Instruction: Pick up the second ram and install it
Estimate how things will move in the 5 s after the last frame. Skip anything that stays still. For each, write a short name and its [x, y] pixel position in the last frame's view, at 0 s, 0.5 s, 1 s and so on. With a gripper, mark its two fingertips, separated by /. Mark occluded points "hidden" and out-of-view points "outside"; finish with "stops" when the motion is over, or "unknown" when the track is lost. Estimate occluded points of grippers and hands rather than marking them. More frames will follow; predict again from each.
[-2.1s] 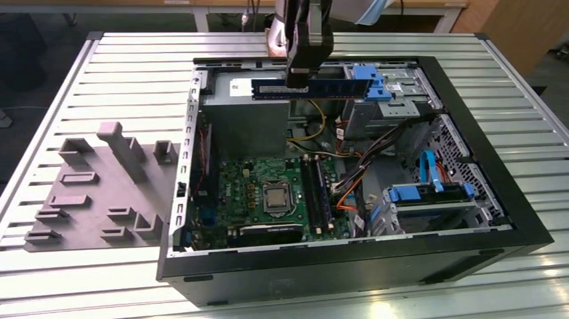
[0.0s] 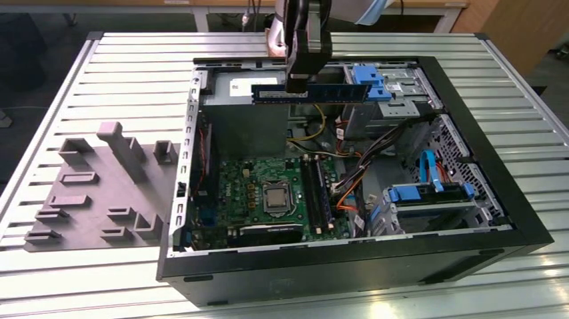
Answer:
blue RAM stick: [310, 94] [310, 95] [310, 96] [310, 97] [309, 98] [309, 100] [309, 101] [308, 103] [308, 105] stops
gripper: [294, 93]/[294, 93] [293, 93]/[294, 94] [293, 94]/[293, 95] [293, 95]/[293, 96] [293, 96]/[293, 97] [293, 97]/[293, 98] [292, 99]/[293, 100] [292, 101]/[292, 102] [291, 103]/[291, 104] stops

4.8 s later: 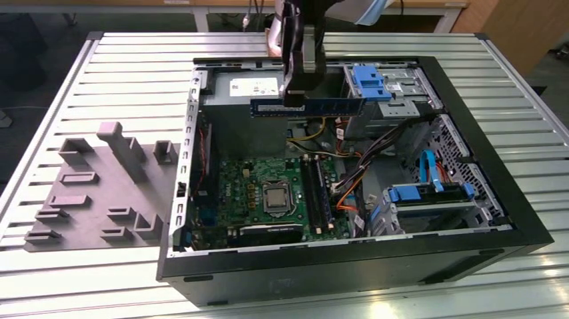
blue RAM stick: [307, 108] [306, 110] [306, 112] [306, 114] [306, 116] [305, 117] [305, 119] [305, 121] stops
gripper: [291, 106]/[291, 107] [291, 108]/[291, 109] [291, 110]/[291, 111] [290, 113]/[291, 114] [290, 115]/[290, 115] [290, 116]/[290, 117] [290, 118]/[290, 119] stops

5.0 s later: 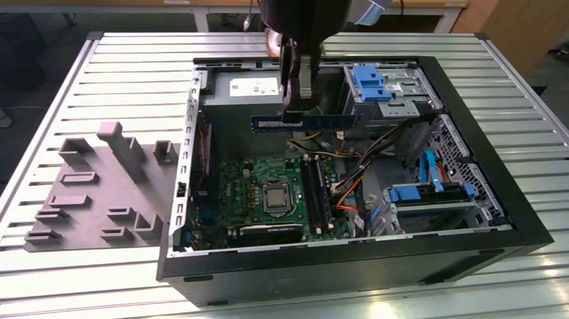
blue RAM stick: [304, 124] [304, 126] [303, 128] [303, 131] [303, 133] [302, 134] stops
gripper: [290, 122]/[290, 123] [289, 125]/[290, 125] [289, 127]/[289, 128] [289, 129]/[289, 130] [289, 131]/[289, 132] [289, 133]/[289, 134] stops

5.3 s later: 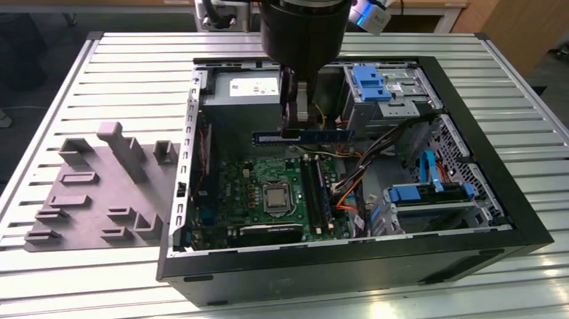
blue RAM stick: [302, 138] [302, 140] [301, 141] [301, 142] [300, 144] [300, 145] [299, 146] [299, 147] stops
gripper: [288, 137]/[288, 138] [288, 138]/[288, 139] [288, 139]/[288, 140] [288, 140]/[288, 141] [288, 142]/[288, 143] [287, 144]/[288, 145] [287, 145]/[287, 146] [287, 146]/[287, 147] stops

